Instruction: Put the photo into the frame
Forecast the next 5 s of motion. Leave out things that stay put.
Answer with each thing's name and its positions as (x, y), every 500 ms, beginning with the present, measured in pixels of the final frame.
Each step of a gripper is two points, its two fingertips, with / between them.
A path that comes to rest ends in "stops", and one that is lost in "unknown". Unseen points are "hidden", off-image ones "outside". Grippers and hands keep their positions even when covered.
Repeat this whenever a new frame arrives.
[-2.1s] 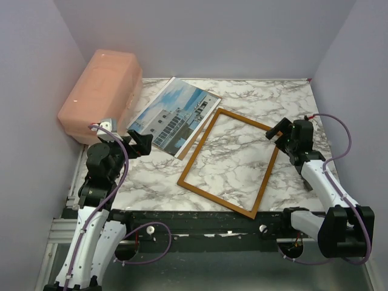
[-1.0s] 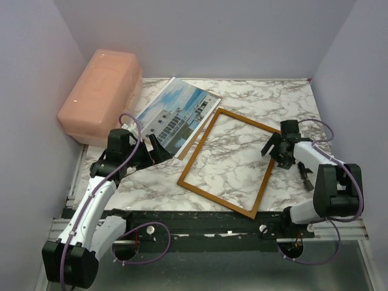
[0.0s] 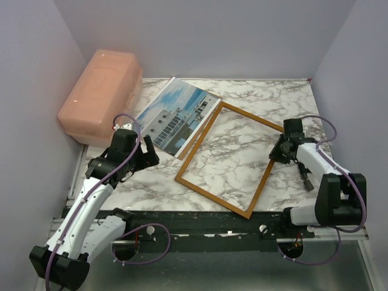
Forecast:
wooden picture frame: (233, 157) (221, 157) (209, 156) (202, 158) (201, 158) (201, 158) (201, 158) (201, 159) (201, 159) (200, 157) (204, 154)
robot's left gripper: (136, 164)/(158, 158) (164, 159)/(186, 159) (183, 164)/(205, 168) (194, 172)/(216, 179) (210, 179)/(230, 188) (226, 174)/(245, 184) (225, 173)/(242, 180) (231, 177)/(242, 181) (231, 181)/(234, 182) (232, 174)/(236, 175) (235, 179)/(238, 180)
robot's right gripper: (271, 157)/(275, 159) (270, 153)/(274, 156) (249, 155)/(253, 158) (239, 157)/(243, 160) (234, 146)/(249, 156) (252, 148)/(266, 160) (259, 150)/(273, 162) (262, 151)/(275, 163) (258, 152)/(271, 164) (246, 150)/(251, 162) (248, 142)/(251, 151)

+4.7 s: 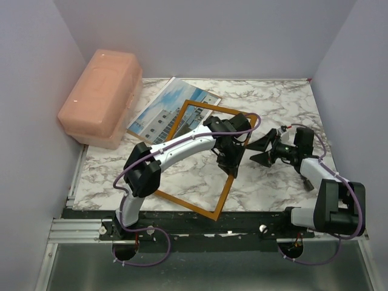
wooden picture frame: (201, 156) (206, 153) (211, 150) (214, 147) (216, 143) (213, 142) (203, 141) (198, 144) (196, 151) (204, 151) (215, 155)
robot's left gripper: (232, 175)/(236, 176) (236, 180)/(239, 181) (223, 169)/(239, 177) (218, 154)/(238, 166) (218, 156)/(232, 166) (221, 161)/(224, 165) (209, 147)/(213, 151) (191, 133)/(196, 135) (179, 140)/(184, 140) (182, 143)/(186, 141) (186, 153)/(190, 151)
robot's right gripper: (247, 146)/(250, 157) (249, 140)/(251, 147) (253, 135)/(254, 138) (257, 132)/(259, 136) (258, 129)/(259, 133) (257, 128)/(258, 132) (257, 119)/(261, 134) (259, 118)/(265, 130) (254, 139)/(264, 150) (247, 156)/(258, 166) (240, 167)/(249, 174)

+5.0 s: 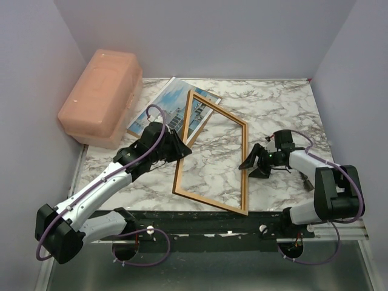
wooden picture frame: (215, 155) (214, 156) (216, 158) (225, 152) (229, 149) (246, 150) (258, 150) (258, 153) (258, 156) stops
robot's left gripper: (186, 152)/(190, 151) (183, 157)/(188, 156) (181, 166)/(186, 165) (188, 160)/(193, 159) (194, 158)/(198, 158) (212, 156)/(216, 155) (221, 158)/(225, 157) (218, 162)/(228, 161) (202, 163)/(220, 161) (186, 158)/(201, 153) (173, 148)/(189, 145)
robot's right gripper: (240, 167)/(250, 174) (246, 169)/(248, 171) (252, 165)/(255, 166) (259, 157)/(266, 160) (261, 137)/(279, 147) (259, 130)/(276, 140) (258, 131)/(275, 141) (255, 138)/(272, 148) (248, 153)/(264, 162) (225, 168)/(240, 172) (216, 169)/(224, 171)

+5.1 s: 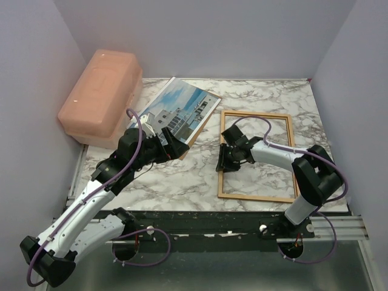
robot's left gripper: (171, 150)/(188, 146) (165, 153)/(184, 149) (164, 157)/(183, 152) (159, 161)/(175, 152) (147, 154)/(164, 145) (144, 146)/(160, 142) (147, 147)/(163, 143) (148, 147)/(164, 143) (151, 154)/(167, 147) (151, 158)/(168, 150) (152, 166)/(168, 156)
robot's right gripper: (217, 169)/(224, 171) (215, 170)/(230, 173) (206, 155)/(224, 158) (190, 150)/(206, 154) (177, 134)/(190, 139) (178, 125)/(190, 132) (177, 123)/(187, 131) (174, 125)/(181, 134) (176, 133)/(184, 142) (175, 138)/(184, 146) (174, 144)/(184, 153)

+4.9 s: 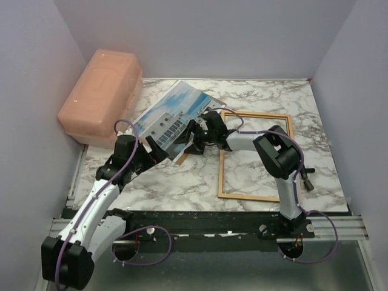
photo of building and sky: (176, 119) (176, 119) (176, 119) (176, 119) (178, 118) (181, 115) stops
robot's left gripper: (151, 163)/(167, 154) (154, 171)/(168, 162) (146, 166)/(161, 156) (141, 158)/(156, 148) (141, 158)/(157, 148) (142, 159)/(158, 149) (142, 163)/(160, 154) (138, 152)/(157, 146) (131, 147)/(150, 142) (133, 147)/(152, 141) (139, 139)/(158, 132)
robot's right gripper: (174, 144)/(184, 152) (175, 145)/(186, 153) (181, 148)/(195, 154) (166, 156)/(184, 154) (177, 162)/(194, 157) (192, 155)/(209, 154) (196, 151)/(213, 152) (199, 137)/(214, 141) (191, 134)/(205, 137) (190, 144)/(206, 143) (181, 141)/(197, 139)

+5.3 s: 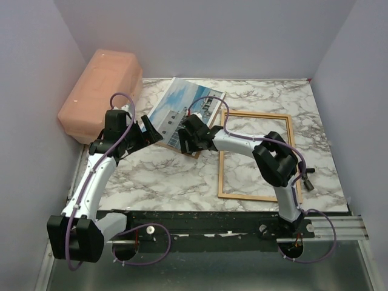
robot's left gripper: (144, 144)/(161, 136) (145, 145)/(162, 137) (142, 155)/(159, 146) (138, 165)/(154, 155) (139, 163)/(152, 154) (143, 158)/(155, 149) (144, 147)/(156, 139) (150, 150)/(152, 149) (150, 147)/(150, 147) (152, 152)/(152, 152) (155, 161)/(155, 160)
robot's right gripper: (184, 149)/(200, 146) (188, 149)/(204, 147) (199, 155)/(215, 154) (199, 150)/(215, 151) (192, 144)/(207, 146) (192, 143)/(206, 147) (191, 146)/(204, 149) (192, 148)/(205, 153) (194, 141)/(207, 145) (204, 140)/(219, 145) (213, 145)/(228, 149)

